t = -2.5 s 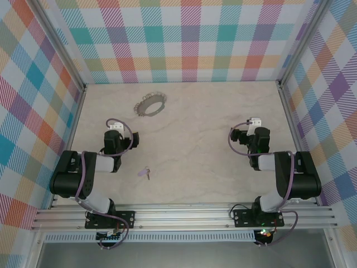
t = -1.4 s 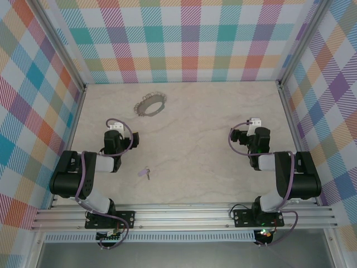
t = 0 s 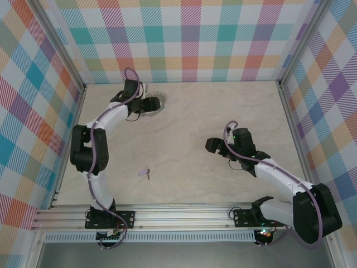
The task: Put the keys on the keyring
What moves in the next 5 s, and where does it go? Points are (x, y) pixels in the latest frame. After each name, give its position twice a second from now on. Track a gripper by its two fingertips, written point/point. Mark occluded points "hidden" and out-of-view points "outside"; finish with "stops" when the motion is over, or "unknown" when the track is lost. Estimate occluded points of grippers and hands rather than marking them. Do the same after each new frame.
metal oval keyring holder: (150, 104) (150, 104) (150, 104) (152, 104) (154, 104) (157, 106) (161, 116) (163, 130) (164, 136) stops
robot's left gripper: (146, 107)/(158, 105) (156, 103)/(166, 103) (160, 100)/(169, 99) (160, 101)/(169, 100) (163, 101)/(168, 100) (166, 104)/(169, 103) (172, 118)/(175, 118) (175, 136)/(178, 136) (188, 142)/(192, 142) (180, 134)/(190, 135) (166, 125)/(185, 127)
robot's right gripper: (208, 143)/(221, 147) (204, 148)/(218, 152) (203, 148)/(217, 151) (203, 147)/(218, 151) (205, 147)/(219, 151) (206, 150)/(219, 154) (207, 151)/(220, 155) (207, 152)/(221, 156) (207, 155)/(223, 160) (214, 157)/(231, 161) (214, 154)/(230, 158)

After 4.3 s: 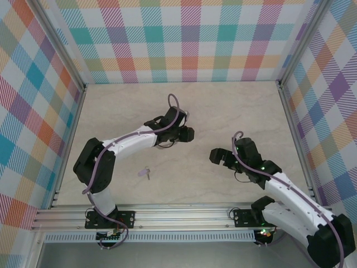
metal oval keyring holder: (164, 136) (164, 136) (164, 136) (164, 136) (164, 136) (164, 136) (164, 136) (164, 136) (164, 135) (163, 135) (172, 135)
robot's left gripper: (184, 134)/(191, 135) (171, 127)/(188, 129) (162, 127)/(181, 129) (161, 128)/(179, 128) (155, 123)/(172, 119) (156, 121)/(171, 117) (157, 121)/(172, 116) (157, 120)/(173, 115) (157, 118)/(173, 113) stops
robot's right gripper: (212, 155)/(228, 160) (214, 153)/(230, 157) (210, 158)/(226, 161) (199, 150)/(210, 150) (185, 138)/(191, 138) (179, 137)/(184, 137) (177, 134)/(182, 134) (178, 136)/(181, 136) (179, 135)/(180, 135) (179, 136)/(180, 136) (182, 126)/(182, 126)

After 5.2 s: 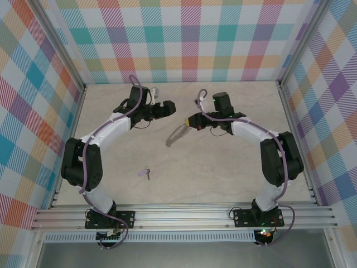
metal oval keyring holder: (178, 135) (191, 128) (193, 127) (184, 130) (176, 133) (179, 145) (182, 146) (180, 125) (174, 129) (166, 139) (169, 139)
robot's left gripper: (160, 113)/(174, 109) (171, 107)/(176, 105) (184, 106)/(187, 106) (185, 106)/(189, 106) (168, 99)/(174, 98) (165, 100)/(171, 99) (167, 102)/(173, 101) (167, 104)/(173, 103) (164, 104)/(171, 103) stops
robot's right gripper: (186, 122)/(186, 122) (192, 116)/(192, 116) (193, 113)/(193, 113) (193, 110)/(193, 110) (179, 117)/(179, 117) (181, 123)/(181, 123) (186, 136)/(186, 136) (182, 116)/(182, 116) (168, 110)/(168, 110) (171, 121)/(171, 121) (174, 120)/(174, 120)

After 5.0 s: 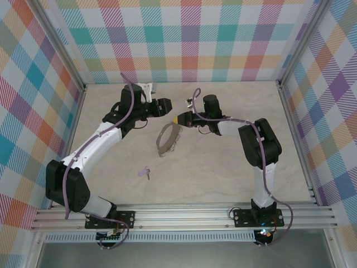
metal oval keyring holder: (169, 139) (175, 108) (167, 116) (159, 123) (157, 130) (159, 135) stops
robot's right gripper: (174, 120)/(174, 120) (175, 95)/(175, 95) (176, 100)/(176, 100) (159, 105)/(159, 105) (173, 126)/(173, 126) (176, 132)/(177, 133) (179, 133)/(182, 134) (178, 137)/(182, 137) (176, 137)/(180, 136) stops

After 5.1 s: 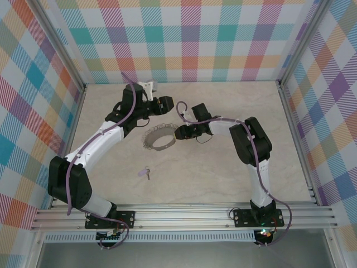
metal oval keyring holder: (161, 136) (161, 136) (161, 136) (161, 136) (161, 136) (161, 136) (160, 136) (160, 136) (169, 130) (178, 125) (184, 122)
robot's left gripper: (164, 102)/(173, 101) (164, 103)/(173, 102) (165, 103)/(173, 102) (165, 103)/(174, 101) (165, 103)/(174, 101) (165, 103)/(174, 101) (165, 103)/(174, 101) (165, 103)/(174, 101) (162, 102)/(170, 100) (163, 101)/(169, 100) (179, 104)/(182, 105)
robot's right gripper: (175, 136)/(178, 136) (174, 138)/(179, 136) (174, 139)/(179, 136) (177, 136)/(180, 134) (177, 137)/(180, 135) (177, 136)/(178, 135) (178, 136)/(178, 135) (176, 134)/(176, 134) (178, 120)/(178, 120) (186, 111)/(186, 111) (193, 108)/(193, 108)

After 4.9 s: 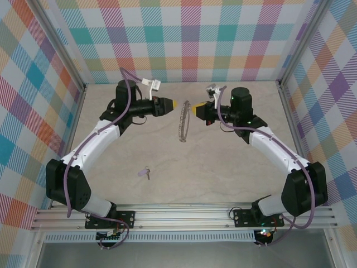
metal oval keyring holder: (184, 121) (184, 123) (184, 125) (185, 126) (188, 125) (191, 122) (189, 130) (190, 133) (190, 135) (192, 137) (194, 135)
robot's left gripper: (173, 103)/(177, 104) (185, 105)/(188, 106) (186, 106)/(189, 107) (190, 105)/(192, 107) (192, 107)/(192, 107) (185, 103)/(190, 107) (187, 105)/(192, 109) (190, 106)/(194, 110) (192, 110)/(193, 112) (191, 114)/(192, 115) (192, 114)/(192, 114)

